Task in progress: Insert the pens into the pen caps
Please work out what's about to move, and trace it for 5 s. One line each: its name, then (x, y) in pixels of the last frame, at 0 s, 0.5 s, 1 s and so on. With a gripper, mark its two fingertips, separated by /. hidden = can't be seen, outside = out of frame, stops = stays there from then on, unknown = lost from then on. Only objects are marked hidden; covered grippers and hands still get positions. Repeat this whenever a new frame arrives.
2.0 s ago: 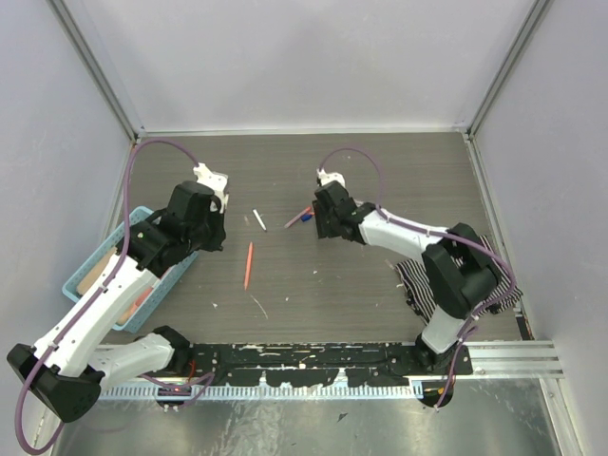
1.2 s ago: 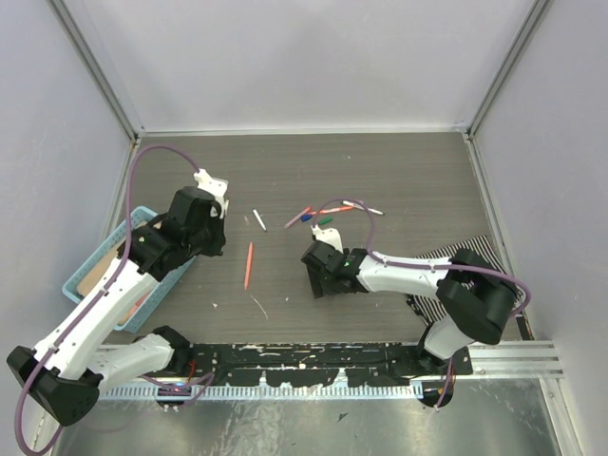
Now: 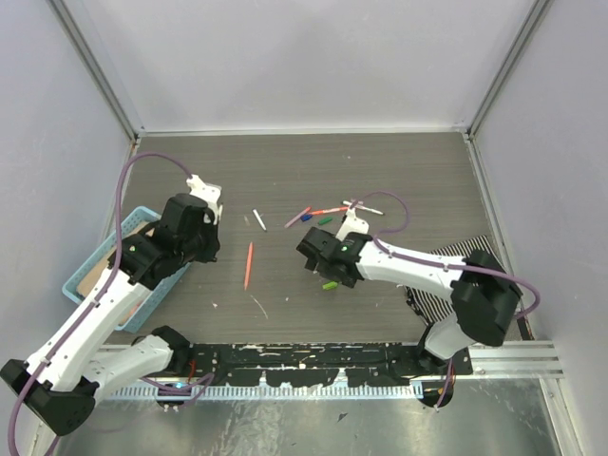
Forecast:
white pen with lime end: (219, 216) (219, 216) (220, 216) (220, 217) (221, 217) (221, 218) (222, 218) (222, 219) (224, 218) (228, 216) (234, 215)
robot's left gripper: (214, 244)/(216, 245) (214, 243)/(217, 244) (216, 243)/(218, 244) (216, 244)/(218, 245) (216, 245)/(219, 246) (216, 245)/(219, 246) (217, 246)/(219, 246) (217, 246)/(219, 247) (217, 246)/(219, 247) (217, 246)/(220, 247) (234, 240)/(236, 240)
robot's right gripper: (317, 265)/(343, 276) (321, 272)/(340, 285) (327, 281)/(337, 288) (331, 284)/(337, 287) (338, 286)/(345, 286) (326, 279)/(346, 280) (329, 281)/(344, 282) (329, 283)/(340, 283) (331, 283)/(340, 283) (332, 284)/(336, 284) (339, 272)/(343, 272)

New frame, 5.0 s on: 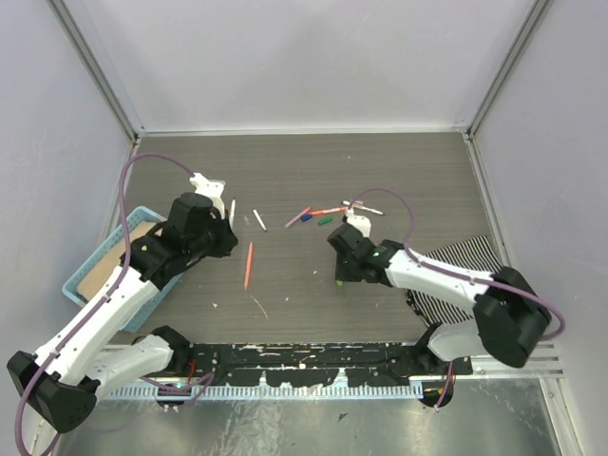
lime green pen cap: (339, 279) (345, 261) (349, 243) (348, 232) (345, 230) (343, 230) (341, 231) (340, 233) (340, 236) (337, 239) (334, 241)
white pen with lime end: (232, 215) (279, 228) (315, 241) (328, 255) stops
robot's left gripper: (232, 239)/(234, 240) (282, 252)/(284, 253) (315, 262)/(316, 263) (325, 277)/(327, 278) stops
robot's right gripper: (339, 273)/(343, 274) (346, 253)/(350, 253) (350, 235)/(354, 236) (351, 224)/(354, 226) (348, 222)/(351, 224) (343, 221)/(346, 223) (342, 223)/(345, 225) (342, 224)/(345, 226) (342, 228)/(345, 230) (339, 230)/(342, 232) (336, 235)/(339, 236)

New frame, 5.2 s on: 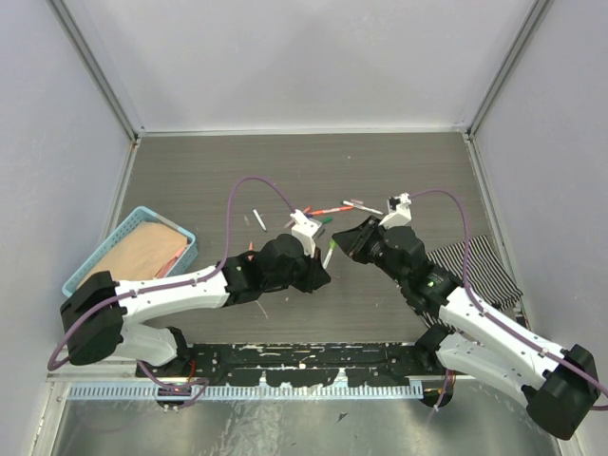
lime green pen cap: (333, 242) (332, 238) (320, 233) (312, 230) (312, 231) (312, 232) (312, 232) (311, 231) (311, 230) (310, 232) (311, 236)
white pen with lime end: (328, 256) (326, 253) (315, 249) (307, 247) stops
robot's left gripper: (326, 275)/(328, 276) (326, 272)/(328, 273) (314, 269)/(316, 270) (308, 263)/(310, 264) stops
robot's right gripper: (334, 236)/(337, 237) (330, 241)/(342, 243) (331, 218)/(349, 219) (313, 210)/(328, 209) (309, 214)/(320, 213) (308, 217)/(315, 216) (306, 220)/(312, 218) (307, 222)/(311, 221) (307, 220)/(310, 219) (305, 220)/(308, 219) (306, 228)/(309, 227)

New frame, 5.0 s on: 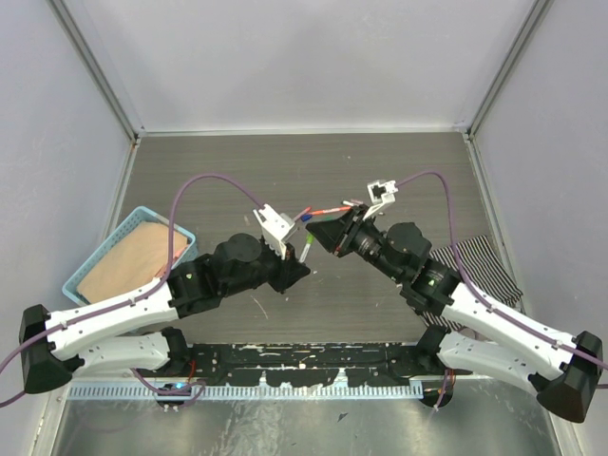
lime green pen cap: (311, 237) (310, 227) (309, 218) (309, 215) hidden hidden hidden hidden hidden hidden hidden
white pen with lime end: (305, 251) (305, 243) (304, 236) (303, 233) hidden hidden hidden (263, 269) stops
robot's left gripper: (306, 264)/(308, 265) (309, 261)/(311, 263) (310, 253)/(312, 255) (304, 253)/(305, 254) (275, 274)/(278, 274) (262, 284)/(265, 285) (265, 279)/(267, 280) (262, 279)/(265, 279) stops
robot's right gripper: (306, 229)/(309, 228) (309, 222)/(313, 222) (315, 223)/(324, 222) (329, 237)/(344, 235) (329, 243)/(344, 241) (328, 246)/(343, 244) stops

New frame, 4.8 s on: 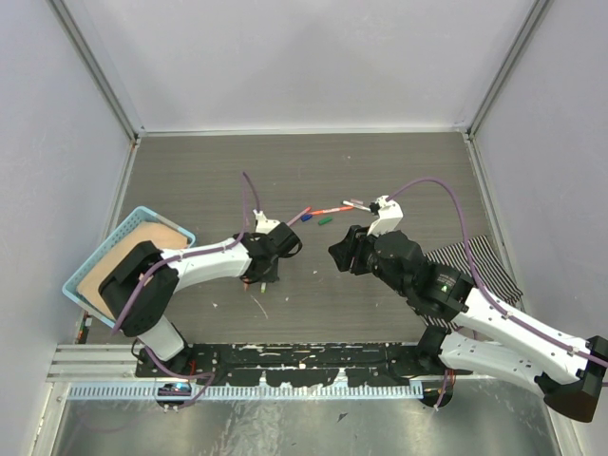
robot's left gripper: (262, 277)/(266, 277) (258, 276)/(264, 277) (254, 265)/(267, 266) (261, 242)/(275, 246) (261, 242)/(275, 246) (248, 243)/(263, 249) (241, 241)/(256, 248) stops
robot's right gripper: (330, 248)/(346, 246) (330, 248)/(346, 246) (330, 248)/(346, 246) (339, 243)/(356, 242) (362, 227)/(379, 229) (359, 212)/(377, 214) (356, 201)/(373, 197) (353, 197)/(369, 192) (352, 203)/(367, 198) (353, 207)/(367, 201) (352, 213)/(367, 207)

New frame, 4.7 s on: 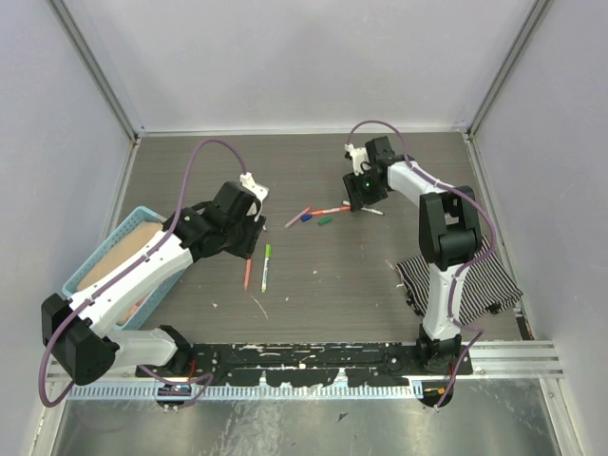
white pen with dark tip: (363, 207) (361, 211) (360, 214) (358, 216) (356, 217) (356, 218) (353, 213) (326, 257) (316, 278) (316, 285) (316, 292)
robot's left gripper: (239, 242)/(252, 248) (238, 242)/(252, 248) (239, 242)/(252, 248) (239, 243)/(253, 249) (239, 243)/(253, 249) (239, 243)/(253, 249) (238, 242)/(252, 248) (217, 226)/(235, 231) (206, 227)/(226, 232) (204, 226)/(227, 233) (243, 237)/(263, 251)
robot's right gripper: (353, 210)/(367, 204) (351, 215)/(365, 209) (352, 217)/(363, 213) (354, 219)/(361, 215) (354, 219)/(357, 217) (354, 219)/(357, 218) (356, 209)/(359, 207) (318, 261)/(321, 258) (318, 295)/(320, 292) (314, 294)/(321, 282) (349, 239)/(368, 235)

